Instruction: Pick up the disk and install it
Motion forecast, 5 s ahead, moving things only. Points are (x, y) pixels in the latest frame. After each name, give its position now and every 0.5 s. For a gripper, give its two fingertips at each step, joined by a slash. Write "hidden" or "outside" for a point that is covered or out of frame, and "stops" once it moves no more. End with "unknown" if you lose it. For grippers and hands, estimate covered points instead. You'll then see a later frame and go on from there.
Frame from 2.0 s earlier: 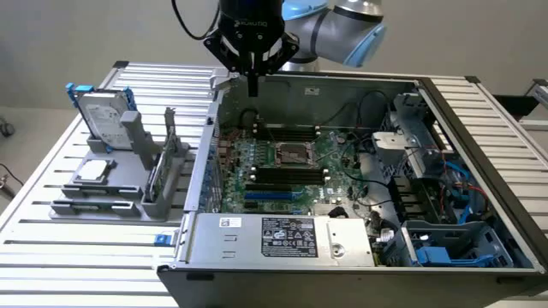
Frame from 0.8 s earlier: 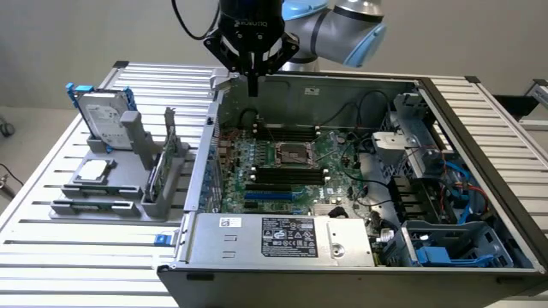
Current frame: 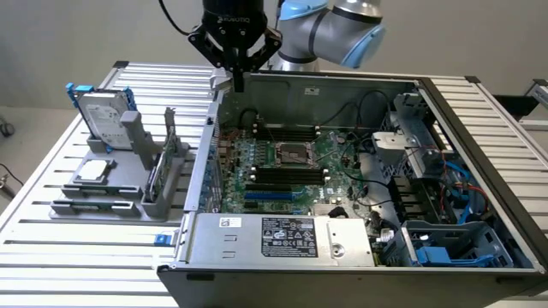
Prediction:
gripper: (240, 92)/(240, 92) (226, 89)/(226, 89) (213, 86)/(213, 86) (200, 83)/(199, 83) (187, 82)/(186, 82) (174, 81)/(173, 81) (161, 80)/(161, 80) (149, 79)/(149, 79) (137, 78)/(137, 78) (126, 77)/(125, 77) (114, 76)/(114, 76)

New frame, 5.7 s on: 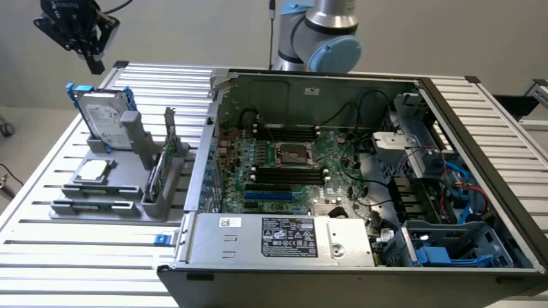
gripper: (99, 76)/(99, 76) (88, 76)/(87, 76) stops

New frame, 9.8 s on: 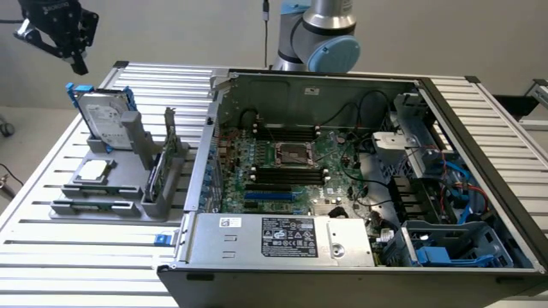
gripper: (84, 76)/(84, 76) (84, 76)/(84, 77) (85, 77)/(84, 77) (85, 77)/(85, 77) (86, 78)/(86, 78) (86, 79)/(86, 79) (83, 79)/(83, 79) (84, 79)/(82, 81) (87, 81)/(81, 88) (90, 82)/(80, 95) (92, 85)/(82, 99)

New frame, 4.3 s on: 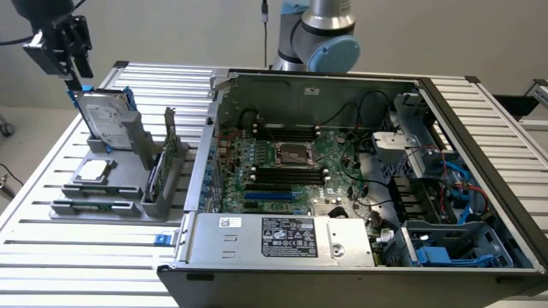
gripper: (89, 81)/(80, 92) (91, 84)/(81, 97) (93, 88)/(83, 101) (94, 92)/(86, 105) (95, 95)/(86, 109) (96, 99)/(87, 112) (98, 102)/(89, 116) stops

